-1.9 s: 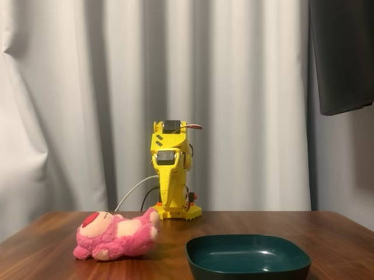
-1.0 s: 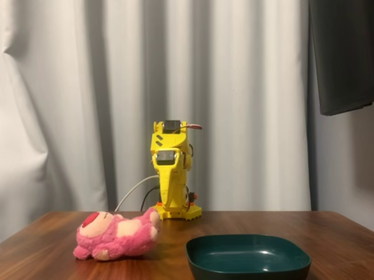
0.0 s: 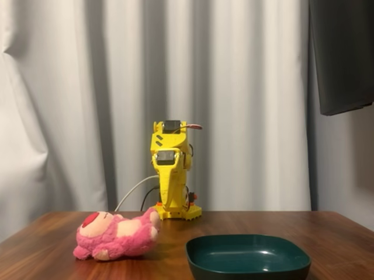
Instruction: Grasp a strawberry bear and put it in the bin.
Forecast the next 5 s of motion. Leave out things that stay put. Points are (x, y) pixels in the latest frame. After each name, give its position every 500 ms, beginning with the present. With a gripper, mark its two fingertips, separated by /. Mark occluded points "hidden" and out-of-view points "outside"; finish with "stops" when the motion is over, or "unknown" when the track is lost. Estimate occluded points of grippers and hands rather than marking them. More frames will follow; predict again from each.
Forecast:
pink plush strawberry bear: (117, 236) (117, 236) (117, 236) (117, 236) (117, 236) (117, 236) (117, 236) (117, 236) (117, 236) (117, 235) (131, 210)
yellow robot gripper: (165, 209)/(167, 211) (165, 209)/(167, 211) (167, 210)/(168, 211) (169, 177)/(170, 178) (154, 183)/(162, 182) (136, 201)/(152, 196) (109, 208)/(135, 202) (103, 233)/(130, 219) (117, 250)/(138, 234) (122, 256)/(134, 243) (139, 228)/(146, 221)

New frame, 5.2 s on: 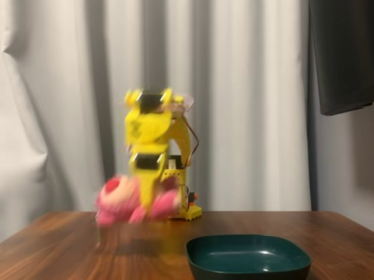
pink plush strawberry bear: (137, 199) (193, 151) (241, 147) (249, 157) (240, 166) (244, 204) (245, 243) (242, 250) stops
yellow robot gripper: (146, 216)/(151, 211) (206, 162)/(203, 162) (256, 155)/(249, 159) (266, 165)/(259, 172) (258, 172)/(252, 183) (257, 165)/(249, 186) (249, 163)/(245, 175) (213, 152)/(213, 154) (185, 147)/(185, 149) (176, 162)/(176, 164) (173, 188)/(173, 190)

